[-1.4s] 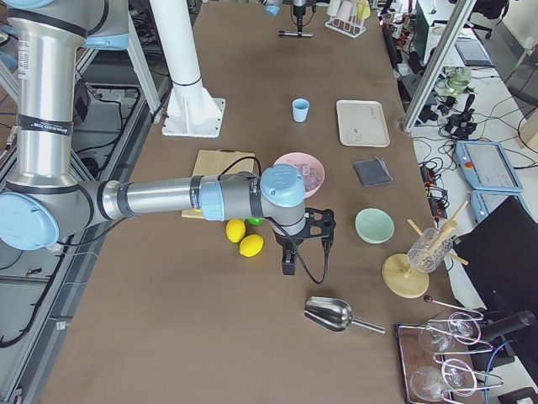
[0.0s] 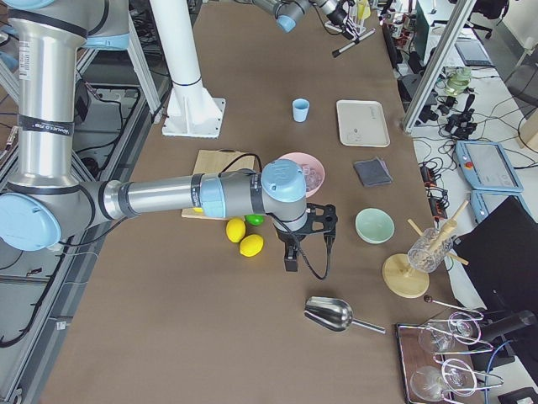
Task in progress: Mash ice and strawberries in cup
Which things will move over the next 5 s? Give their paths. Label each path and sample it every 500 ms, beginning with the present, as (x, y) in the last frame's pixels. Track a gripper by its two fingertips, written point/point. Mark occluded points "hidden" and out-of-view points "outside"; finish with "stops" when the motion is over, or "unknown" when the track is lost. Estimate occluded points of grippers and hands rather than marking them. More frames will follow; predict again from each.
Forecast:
steel muddler with black tip: (353, 43) (334, 63) (316, 81) (316, 79) (317, 76) (319, 74) (322, 72) (321, 56) (320, 40) (318, 29) (311, 32)
robot's left gripper: (358, 44)/(357, 46) (341, 63)/(341, 66) (319, 80)/(319, 83) (317, 85)/(317, 88) (321, 72)/(321, 75) (316, 87)/(316, 89) (325, 70)/(324, 73) (342, 46)/(343, 47) (331, 34)/(332, 35) (319, 30)/(319, 32) (307, 31)/(308, 33)

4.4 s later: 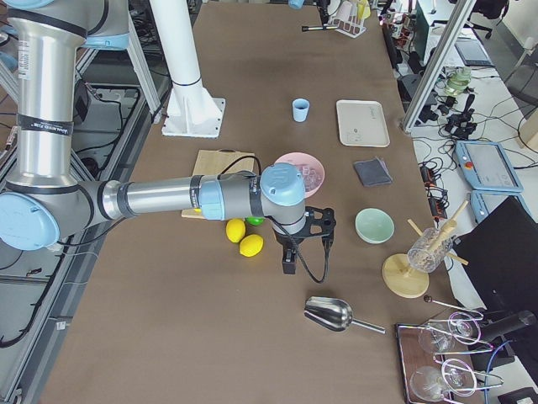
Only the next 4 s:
steel muddler with black tip: (319, 28) (312, 31) (305, 35) (300, 38) stops
robot's left gripper: (322, 31)/(323, 32) (310, 30)/(311, 32) (303, 33)/(303, 36) (307, 25)/(308, 31) outside/(318, 3) outside outside outside outside

